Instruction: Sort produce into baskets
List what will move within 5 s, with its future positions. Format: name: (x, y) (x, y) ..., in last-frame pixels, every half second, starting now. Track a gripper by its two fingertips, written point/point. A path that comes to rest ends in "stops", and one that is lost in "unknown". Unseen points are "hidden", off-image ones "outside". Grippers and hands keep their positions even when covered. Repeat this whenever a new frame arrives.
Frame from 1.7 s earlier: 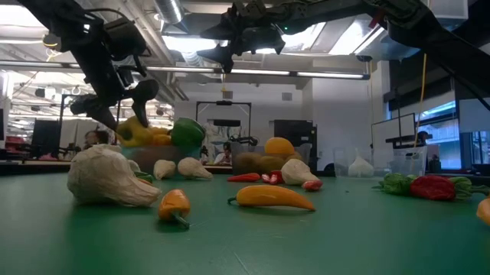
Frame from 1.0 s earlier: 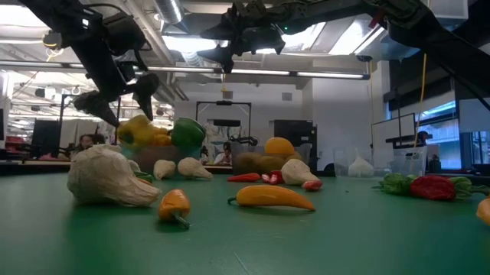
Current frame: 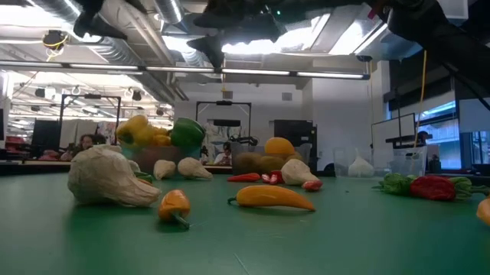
robot's left gripper: (129, 38)/(148, 14) (105, 51)/(122, 20) (80, 47)/(95, 10) (75, 83)/(98, 51) (133, 71)/(141, 26) outside (163, 15)/outside outside (98, 45)/outside (100, 94)/(104, 53) (106, 91)/(109, 60)
robot's right gripper: (193, 22)/(187, 43) (208, 65)/(208, 79) (189, 121)/(196, 127) (187, 126)/(195, 130) (228, 55)/(233, 65) (288, 56)/(285, 70) (276, 16)/(281, 32) (286, 1)/(291, 22) (238, 57)/(247, 71) (213, 73)/(223, 81) (206, 111)/(217, 116)

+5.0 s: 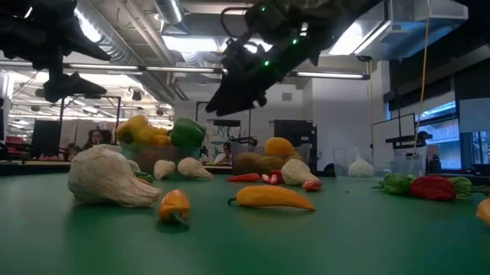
garlic bulb: (193, 169) (193, 169) (193, 169) (193, 168) (193, 167) (215, 117) (284, 101) (362, 134) (374, 163) (379, 168) (381, 170)
robot's left gripper: (106, 91)/(109, 60) (105, 91)/(109, 61) (100, 101)/(112, 74) (99, 104)/(110, 80) (100, 103)/(111, 80) (99, 104)/(111, 81) (99, 104)/(111, 81) (103, 100)/(114, 77) (125, 109)/(133, 88) (156, 123)/(155, 110) (164, 154)/(164, 153)
robot's right gripper: (206, 111)/(217, 116) (180, 131)/(193, 136) (179, 154)/(197, 156) (179, 176)/(196, 176) (189, 175)/(192, 176) (184, 105)/(188, 107) (282, 108)/(285, 110) (359, 141)/(365, 140) (353, 143)/(375, 141) (350, 143)/(372, 142) (349, 143)/(370, 143)

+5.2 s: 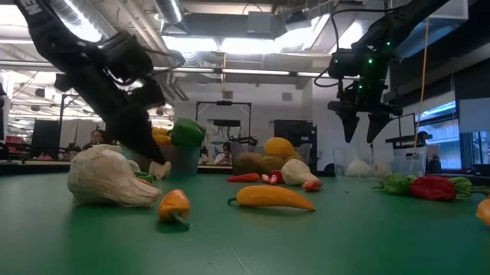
garlic bulb: (160, 170) (160, 170) (164, 169) (182, 114) (204, 45) (206, 10) (206, 9) (206, 9) hidden hidden hidden
robot's left gripper: (165, 164)/(166, 164) (157, 177)/(163, 175) (162, 174)/(167, 171) (180, 150)/(184, 146) (205, 51)/(208, 41) (209, 16)/(209, 3) (209, 15)/(209, 1) (210, 15)/(209, 1) (210, 14)/(209, 0) (210, 15)/outside (191, 1)/outside
robot's right gripper: (349, 143)/(369, 143) (345, 142)/(366, 143) (318, 132)/(337, 136) (274, 97)/(285, 108) (251, 51)/(257, 47) (241, 13)/(248, 10) outside (192, 9)/(202, 10) (194, 10)/(202, 12) (196, 11)/(201, 12) (209, 10)/(214, 11)

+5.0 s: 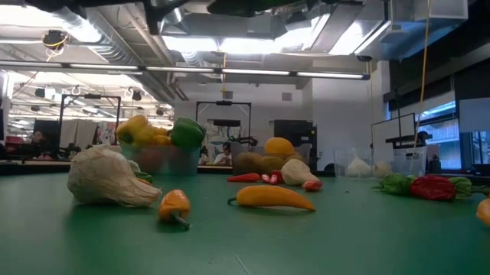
garlic bulb: (381, 170) (381, 170) (381, 170) (391, 170) stops
garlic bulb: hidden (288, 72) (346, 137) (348, 157) (345, 167) stops
garlic bulb: (298, 173) (298, 173) (298, 173) (298, 173) (298, 173) (298, 173) (298, 173) (298, 173) (302, 165) (315, 129) (358, 119)
white garlic bulb: (358, 167) (358, 167) (358, 167) (370, 167) stops
robot's left gripper: (191, 1)/outside (174, 28)/outside (173, 34)/(176, 4) (173, 35)/(176, 6) (173, 39)/(175, 10) (172, 39)/(175, 10) (173, 36)/(174, 5) (172, 40)/(173, 9) (172, 41)/(173, 10) (172, 43)/(174, 13) (172, 44)/(174, 15)
robot's right gripper: (209, 10)/(214, 11) (278, 82)/(282, 82) (341, 146)/(346, 146) (345, 157)/(357, 158) (325, 108)/(338, 115) (294, 84)/(309, 92) (284, 148)/(310, 152) (277, 179)/(307, 180) (298, 177)/(303, 177) (310, 131)/(317, 132) (359, 122)/(365, 121)

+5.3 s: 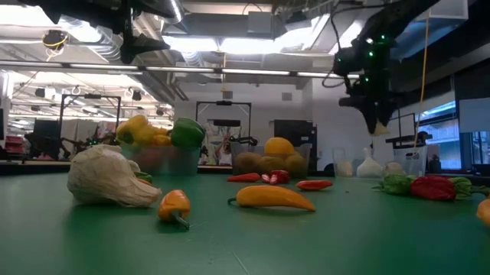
garlic bulb: (377, 127) (377, 142) (378, 157) (378, 168) stops
garlic bulb: (128, 171) (128, 171) (128, 171) (128, 171) (128, 171) (128, 171) (128, 171) (129, 171) (135, 172) (157, 152) (220, 108)
robot's left gripper: (171, 46)/(174, 17) (170, 49)/(174, 21) (170, 49)/(174, 21) (169, 51)/(173, 23) (167, 56)/(172, 29) (165, 58)/(170, 31) (163, 60)/(168, 33) (160, 65)/(166, 38) (160, 64)/(166, 38) (161, 64)/(166, 37) (157, 54)/(161, 27)
robot's right gripper: (374, 134)/(381, 133) (369, 149)/(381, 148) (349, 141)/(365, 143) (249, 72)/(256, 87) (173, 80)/(182, 93) (112, 98)/(129, 118) (96, 138)/(119, 155) (98, 175)/(125, 187) (115, 188)/(130, 193) (135, 138)/(143, 143) (208, 106)/(211, 111)

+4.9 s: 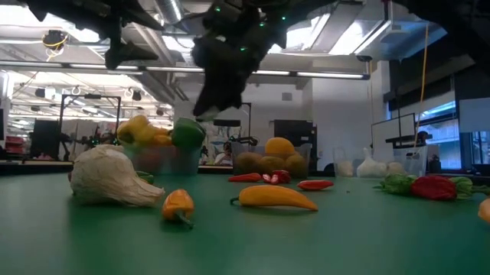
garlic bulb: (207, 111) (272, 99) (314, 115) (339, 126) (351, 135) (362, 152) (354, 166) stops
robot's left gripper: (158, 57)/(163, 29) (155, 49)/(158, 22) (155, 51)/(159, 25) (154, 54)/(160, 29) (153, 55)/(160, 32) (152, 56)/(161, 33) (152, 56)/(160, 33) (152, 56)/(160, 33) (152, 57)/(160, 34) (147, 65)/(156, 43) (141, 73)/(151, 53)
robot's right gripper: (196, 113)/(200, 118) (263, 103)/(265, 107) (311, 115)/(315, 117) (327, 133)/(332, 135) (344, 141)/(350, 142) (354, 154)/(363, 155) (342, 127)/(356, 131) (313, 59)/(318, 75) (250, 22)/(257, 45) (152, 20)/(173, 49) (120, 54)/(160, 88)

